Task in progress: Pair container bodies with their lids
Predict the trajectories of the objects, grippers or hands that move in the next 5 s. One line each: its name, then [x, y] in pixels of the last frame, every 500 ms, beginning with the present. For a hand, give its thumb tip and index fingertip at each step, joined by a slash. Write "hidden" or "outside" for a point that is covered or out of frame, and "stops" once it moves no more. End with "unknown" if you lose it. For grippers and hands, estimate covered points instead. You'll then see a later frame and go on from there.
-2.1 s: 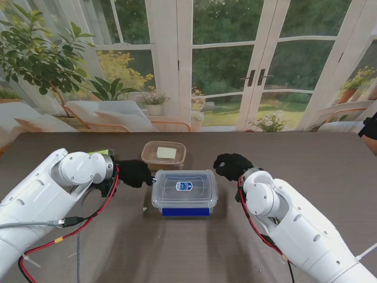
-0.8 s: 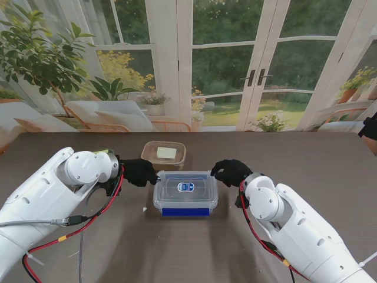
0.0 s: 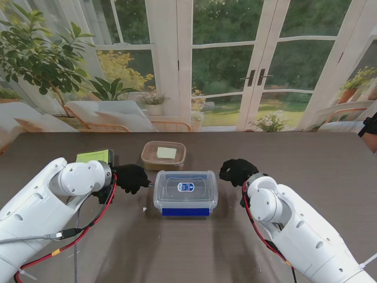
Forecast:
clear lidded container with blue latches: [186, 193] [186, 193] [186, 193] [186, 194] [185, 198] [182, 202] [178, 205] [177, 207] [174, 208] [172, 210] [171, 211]
left hand: [152, 185]/[148, 182] [152, 186]/[150, 181] [155, 186]/[154, 181] [156, 188]/[154, 183] [154, 197]/[151, 192] [152, 207]/[148, 201] [151, 213]/[145, 207] [151, 219]/[144, 212] [147, 218]/[141, 211] [141, 220]/[134, 212] [134, 222]/[126, 214]
right hand: [220, 176]/[221, 172] [218, 180]/[223, 175] [215, 182]/[220, 177] [213, 184]/[218, 179] [209, 187]/[216, 180] [204, 189]/[211, 181] [198, 189]/[206, 180] [194, 189]/[203, 180] [194, 189]/[201, 181] [193, 190]/[199, 182] [192, 190]/[198, 183]

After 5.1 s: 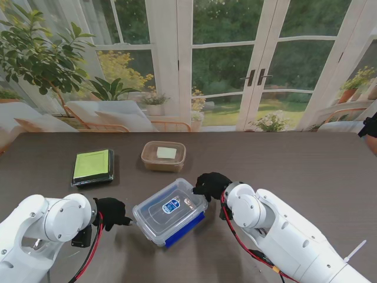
clear lidded container with blue latches: [170, 212] [170, 212] [170, 212] [170, 212] [170, 212] [168, 212] [165, 211] [163, 214] stops
left hand: [133, 223]/[125, 215] [147, 195]/[149, 183] [161, 202]/[170, 181] [166, 213]/[179, 189] [166, 217]/[178, 191] [165, 219]/[175, 193] [164, 219]/[172, 193] [164, 221]/[171, 196] [163, 222]/[171, 196] stops
right hand: [192, 190]/[197, 183] [207, 185]/[210, 179] [215, 197]/[220, 191] [210, 208]/[216, 203] [202, 211]/[209, 206] [195, 207]/[204, 199] [188, 202]/[199, 193] [189, 213]/[199, 204] [189, 216]/[198, 209] [187, 220]/[195, 213] [185, 217]/[193, 210]

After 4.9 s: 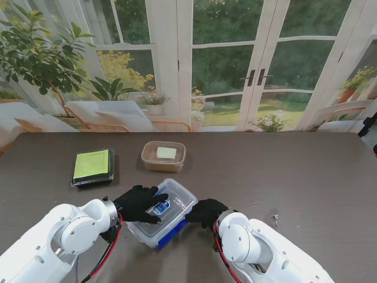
right hand: [185, 218]/[193, 210] [186, 214]/[193, 206] [184, 210]/[195, 203] [182, 207]/[196, 200] [180, 203]/[197, 198] [180, 205]/[198, 198] [183, 205]/[197, 196] [183, 207]/[197, 198] [180, 206]/[196, 196] stops

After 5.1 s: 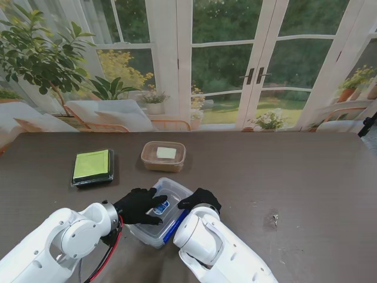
left hand: [163, 223]/[167, 198] [162, 223]/[167, 198] [161, 223]/[166, 198] [161, 224]/[165, 198] [161, 224]/[165, 198] [161, 224]/[165, 198] [161, 224]/[166, 198] [160, 224]/[166, 198] [160, 224]/[166, 198] [159, 223]/[164, 198] [153, 219]/[158, 195]
right hand: [178, 206]/[195, 194] [177, 206]/[194, 194] [173, 210]/[192, 196] [168, 215]/[188, 200] [166, 216]/[187, 201] [168, 216]/[189, 201] [175, 209]/[195, 194] [180, 202]/[194, 188] [181, 199]/[190, 187] [181, 200]/[185, 186] [182, 203]/[182, 185]

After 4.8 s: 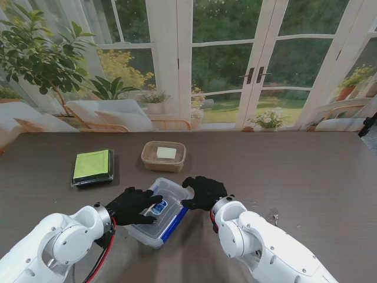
clear lidded container with blue latches: [159, 212] [159, 212] [159, 212] [160, 212] [163, 213] [171, 214] [175, 215] [182, 215] [188, 215] [192, 214] [194, 211]
left hand: [157, 221]/[163, 198] [145, 215]/[149, 190] [140, 224]/[139, 199] [143, 228]/[138, 201] [149, 228]/[140, 202] [157, 233]/[149, 205] [163, 230]/[157, 206] [172, 227]/[169, 206] [179, 222]/[179, 205] [181, 217]/[182, 201] [177, 214]/[178, 197]
right hand: [181, 203]/[183, 185] [183, 204]/[181, 185] [188, 208]/[189, 190] [192, 209]/[196, 193] [194, 209]/[199, 195] [197, 208]/[205, 196] [196, 209]/[204, 197] [197, 205]/[205, 192] [198, 201]/[206, 187] [197, 200]/[203, 184] [196, 198]/[197, 182]

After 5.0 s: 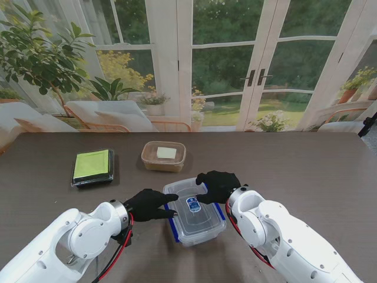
left hand: [177, 214]/[178, 197] [167, 213]/[166, 196] [156, 212]/[153, 196] [162, 210]/[161, 198] [165, 207]/[164, 197] [165, 203]/[163, 198] [163, 201]/[161, 201] [161, 199]/[159, 203] [162, 197]/[160, 202] [164, 194]/[161, 200] [166, 191]/[161, 197]
right hand: [196, 198]/[197, 182] [190, 203]/[188, 188] [187, 215]/[181, 194] [187, 215]/[180, 194] [187, 216]/[180, 195] [187, 217]/[180, 196] stops

